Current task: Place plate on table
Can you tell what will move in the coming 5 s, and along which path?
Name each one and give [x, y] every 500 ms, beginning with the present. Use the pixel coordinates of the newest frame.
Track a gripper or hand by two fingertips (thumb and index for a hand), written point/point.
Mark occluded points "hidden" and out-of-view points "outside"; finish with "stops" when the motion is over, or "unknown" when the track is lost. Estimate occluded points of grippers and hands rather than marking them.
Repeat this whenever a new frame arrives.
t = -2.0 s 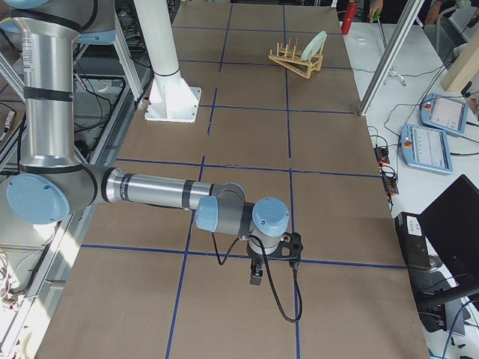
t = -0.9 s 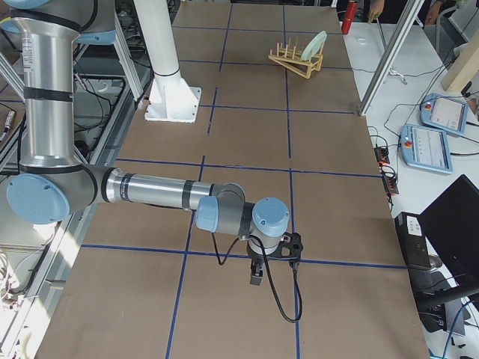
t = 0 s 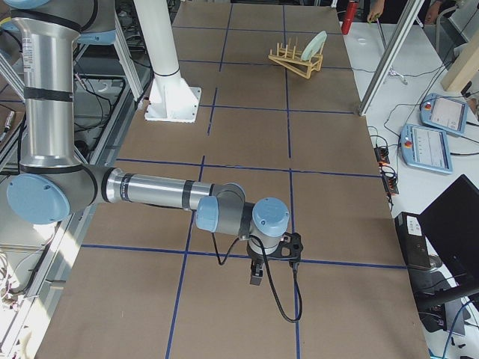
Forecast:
robot's left gripper: [302, 8]/[305, 8] [305, 25]/[311, 21] [309, 35]/[318, 25] [312, 40]/[320, 32] [314, 42]/[320, 36] [316, 41]/[320, 38] [317, 41]/[320, 38] [318, 41]/[320, 39] [319, 40]/[320, 39] stops

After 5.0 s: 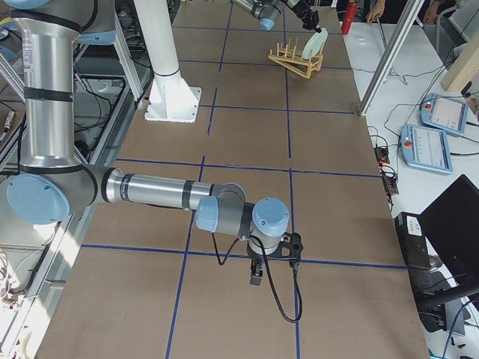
pale green plate: [315, 44] [314, 43] [315, 40] [315, 37] [315, 31] [315, 23] [315, 16] [314, 15] [307, 20] [297, 31] [285, 46]
robot's left gripper: [319, 37]/[319, 37] [319, 35]/[319, 35] [317, 34]/[317, 34] [318, 29]/[318, 29] [318, 22]/[318, 22] [319, 10]/[319, 9] [319, 2]/[319, 2] outside [315, 6]/[315, 6] [297, 33]/[297, 33] [273, 62]/[273, 62]

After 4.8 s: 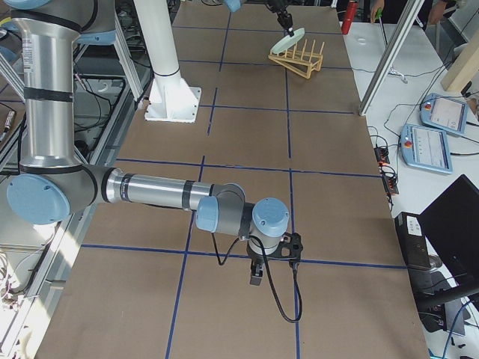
pale green plate: [288, 41] [279, 56] [270, 70] [263, 82] stops
hand on the left: [380, 13]/[373, 22] outside outside outside outside outside outside [385, 10]/[374, 20] [384, 9]/[375, 18] [386, 6]/[379, 12] [389, 3]/[382, 5]
robot's left gripper: [282, 52]/[282, 52] [261, 75]/[261, 76] [257, 82]/[257, 83] [258, 80]/[256, 87] [259, 70]/[254, 82] [274, 50]/[271, 59] [292, 21]/[288, 29] [286, 5]/[284, 11] outside outside outside/[268, 0]

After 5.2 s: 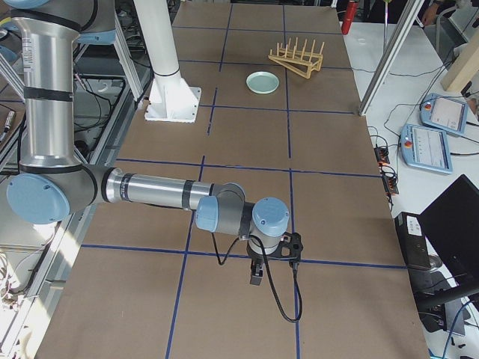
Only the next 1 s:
hand on the left: [390, 1]/[384, 2] [386, 5]/[379, 8] [382, 9]/[375, 15]

